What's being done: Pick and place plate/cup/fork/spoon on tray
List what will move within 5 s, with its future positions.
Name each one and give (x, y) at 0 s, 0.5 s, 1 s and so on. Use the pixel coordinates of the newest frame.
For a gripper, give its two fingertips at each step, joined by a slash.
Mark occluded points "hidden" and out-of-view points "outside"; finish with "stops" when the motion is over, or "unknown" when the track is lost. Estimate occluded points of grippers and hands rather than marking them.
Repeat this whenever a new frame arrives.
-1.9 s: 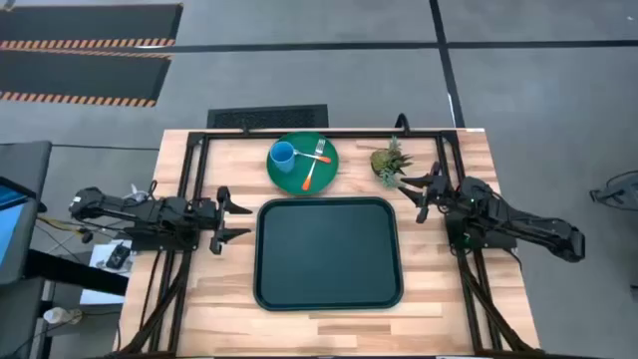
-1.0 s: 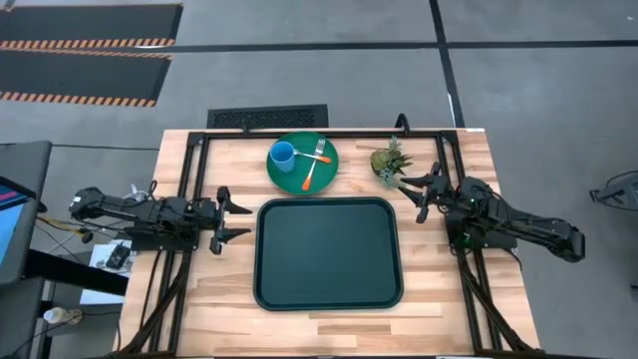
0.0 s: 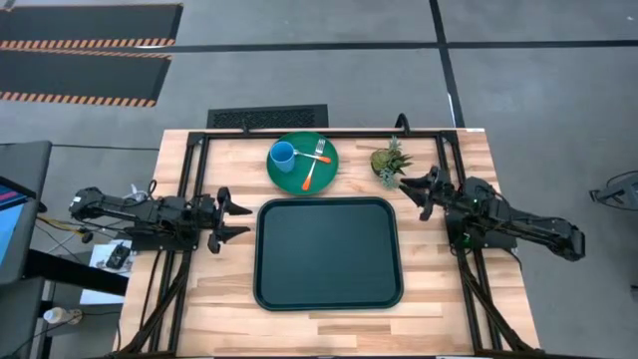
blue cup: (282, 157) (282, 157) (282, 157) (282, 157) (282, 157) (282, 157) (282, 157) (284, 157) (296, 162) (322, 169) (346, 179)
robot's left gripper: (252, 213)/(250, 228) (250, 201)/(251, 211) (243, 184)/(245, 190) (238, 177)/(241, 183) (241, 182)/(244, 187) stops
robot's right gripper: (399, 186)/(401, 180) (402, 180)/(402, 177) (416, 154)/(416, 151) (355, 134)/(362, 129) (305, 126)/(316, 119) (288, 144)/(299, 136) (287, 150)/(298, 145) (286, 155)/(296, 151) (294, 157)/(296, 156) (296, 153)/(296, 153) (365, 172)/(365, 171)

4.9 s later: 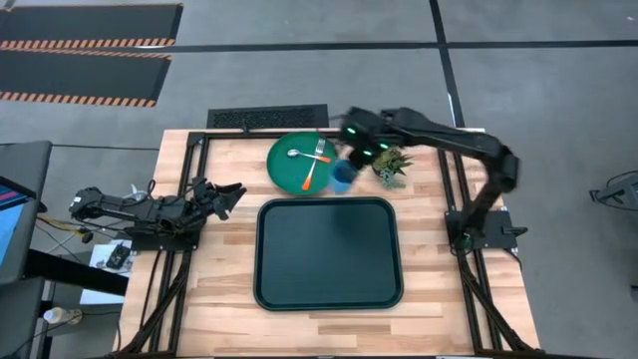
blue cup: (342, 176) (364, 195) (376, 206) stops
robot's left gripper: (241, 184)/(245, 189) (241, 184)/(245, 189) (240, 182)/(244, 186) (240, 182)/(244, 186) (241, 183)/(245, 187) (241, 183)/(245, 187) (241, 184)/(245, 188) (241, 184)/(245, 188) (240, 182)/(244, 185) (264, 151)/(274, 161) (299, 144)/(300, 156)
robot's right gripper: (348, 165)/(348, 165) (390, 198)/(390, 198) (384, 198)/(384, 197) (383, 197)/(384, 196) (381, 198)/(386, 195) (376, 192)/(385, 187) (329, 155)/(336, 147) (319, 155)/(324, 146) (324, 162)/(327, 155) (332, 146)/(336, 138) (356, 151)/(359, 140)

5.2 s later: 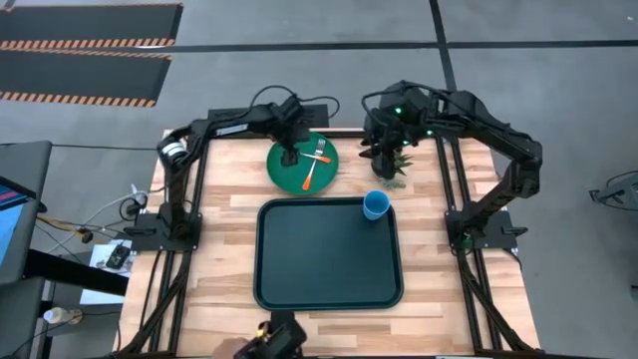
spoon with orange handle: (309, 156) (309, 156) (309, 153) (311, 143) (304, 100) (273, 129) (265, 156) (287, 169) (312, 178) (317, 184) (321, 187)
robot's left gripper: (298, 142)/(299, 154) (301, 148)/(300, 159) (299, 154)/(299, 155) (297, 151)/(297, 151) (306, 109)/(306, 109) (273, 134)/(273, 134) (270, 163)/(270, 163) (285, 167)/(285, 167) (320, 184)/(320, 184) (327, 191)/(327, 191) (330, 192)/(330, 192)
robot's right gripper: (360, 157)/(362, 146) (362, 163)/(364, 153) (360, 162)/(363, 152) (360, 162)/(363, 152) (374, 167)/(378, 156) (368, 149)/(377, 141) (414, 142)/(423, 135) (408, 165)/(414, 161) (367, 175)/(366, 170) (357, 188)/(353, 181) (343, 201)/(336, 192)

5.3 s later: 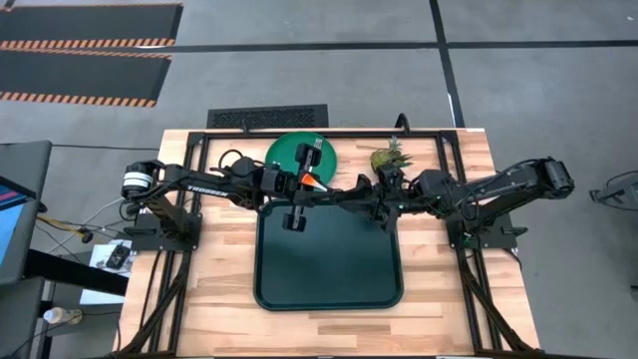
spoon with orange handle: (323, 188) (326, 186) (340, 174) (357, 188) (369, 246) (384, 267) (382, 266) (380, 268) (378, 270) stops
robot's left gripper: (330, 192)/(330, 192) (331, 192)/(331, 192) (344, 178)/(343, 186) (332, 199)/(330, 214) (291, 195)/(289, 211) (285, 191)/(284, 207) stops
robot's right gripper: (341, 202)/(335, 195) (338, 198)/(338, 197) (351, 184)/(351, 184) (387, 181)/(387, 181) (392, 235)/(392, 235) (393, 244)/(393, 244) (392, 240)/(392, 240) (386, 243)/(386, 243) (385, 243)/(384, 240) stops

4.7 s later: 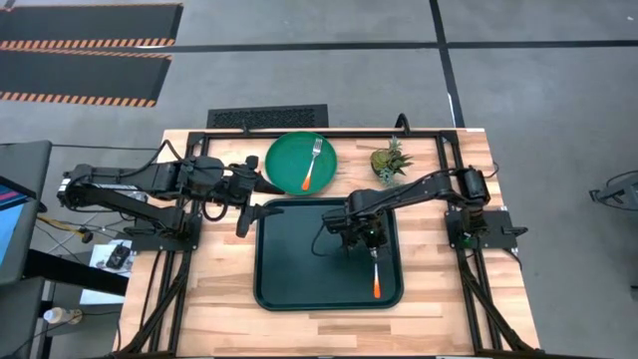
fork with orange handle: (312, 165) (312, 165) (312, 165) (312, 165) (312, 166) (314, 166) (322, 176) (330, 194) (334, 207) (336, 212) (336, 212)
robot's left gripper: (283, 193)/(282, 209) (286, 179)/(290, 194) (306, 155)/(314, 162) (309, 162)/(319, 168) (310, 166)/(313, 167) (314, 167)/(314, 167) (323, 163)/(323, 163) (328, 195)/(328, 195) (334, 210)/(334, 210) stops
robot's right gripper: (382, 243)/(380, 239) (382, 242)/(382, 236) (378, 225)/(380, 218) (378, 233)/(379, 225) (371, 244)/(372, 236) (366, 245)/(366, 237) (388, 199)/(390, 192) (373, 195)/(378, 181) (346, 190)/(354, 169) (344, 196)/(347, 175) (338, 192)/(339, 176)

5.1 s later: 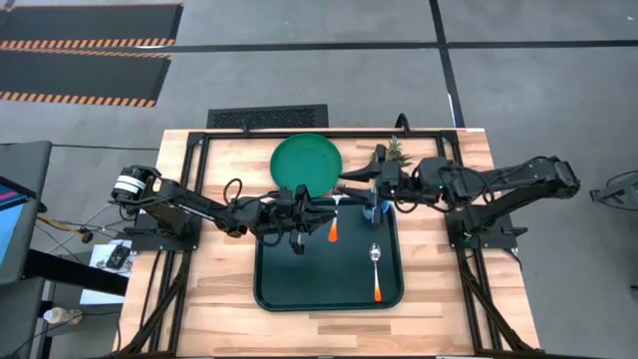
fork with orange handle: (336, 212) (341, 218) (361, 235) (367, 265) (362, 271) stops
robot's left gripper: (335, 214)/(335, 214) (335, 213)/(335, 214) (334, 219)/(334, 232) (326, 212)/(326, 226) stops
robot's right gripper: (338, 189)/(339, 176) (338, 182)/(338, 181) (367, 194)/(367, 194) (369, 227)/(369, 227) (360, 237)/(360, 237) (356, 238)/(356, 238) (357, 240)/(357, 238) stops

